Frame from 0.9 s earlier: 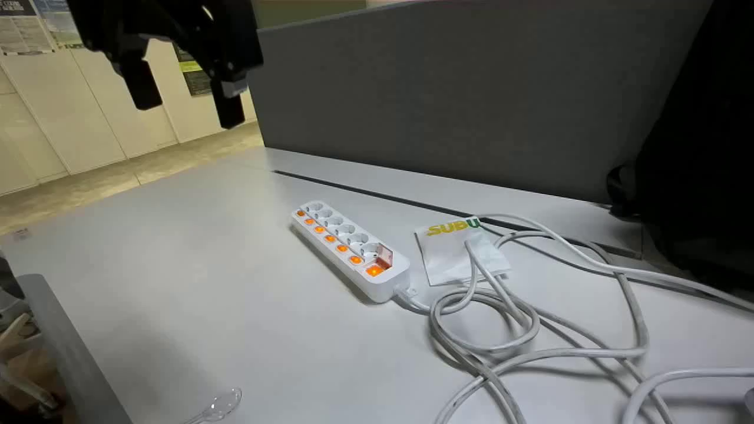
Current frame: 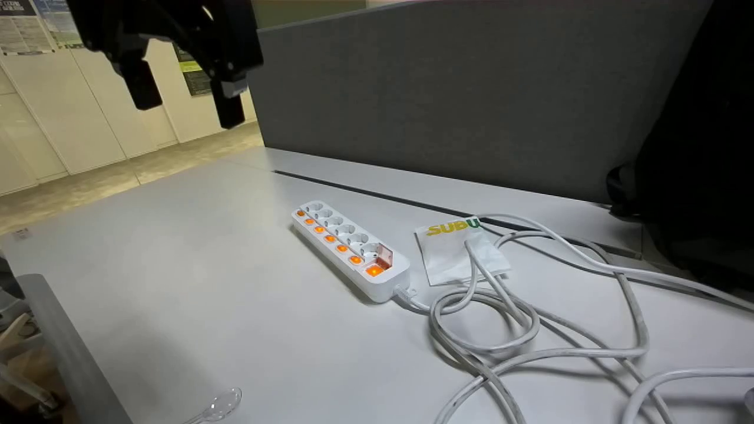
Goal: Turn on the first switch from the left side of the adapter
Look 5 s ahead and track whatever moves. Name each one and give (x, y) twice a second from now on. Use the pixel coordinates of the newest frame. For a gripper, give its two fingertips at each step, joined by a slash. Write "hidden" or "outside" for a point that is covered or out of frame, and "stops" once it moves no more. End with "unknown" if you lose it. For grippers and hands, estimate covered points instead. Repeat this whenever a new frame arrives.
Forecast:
gripper: (233, 122)/(155, 107) (243, 121)/(167, 108) (318, 144)/(264, 136) (329, 185)/(294, 171) (316, 182)/(299, 171) (311, 181)/(306, 178) (297, 191)/(297, 191) (294, 202)/(294, 202) (298, 211)/(298, 211) (304, 208)/(304, 208) (304, 207)/(304, 207)

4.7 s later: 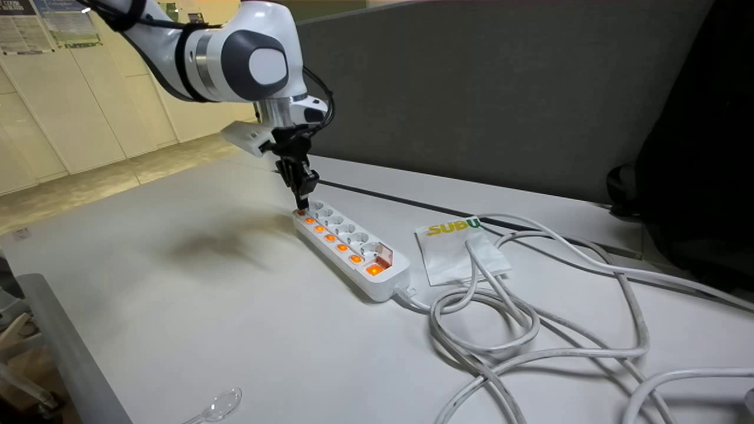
gripper: (304, 207)/(304, 207) (304, 207)/(303, 207) (301, 207)/(300, 206) (283, 198)/(283, 198) (284, 194)/(284, 194) (290, 207)/(290, 207) (297, 215)/(297, 215) (301, 210)/(300, 210) stops

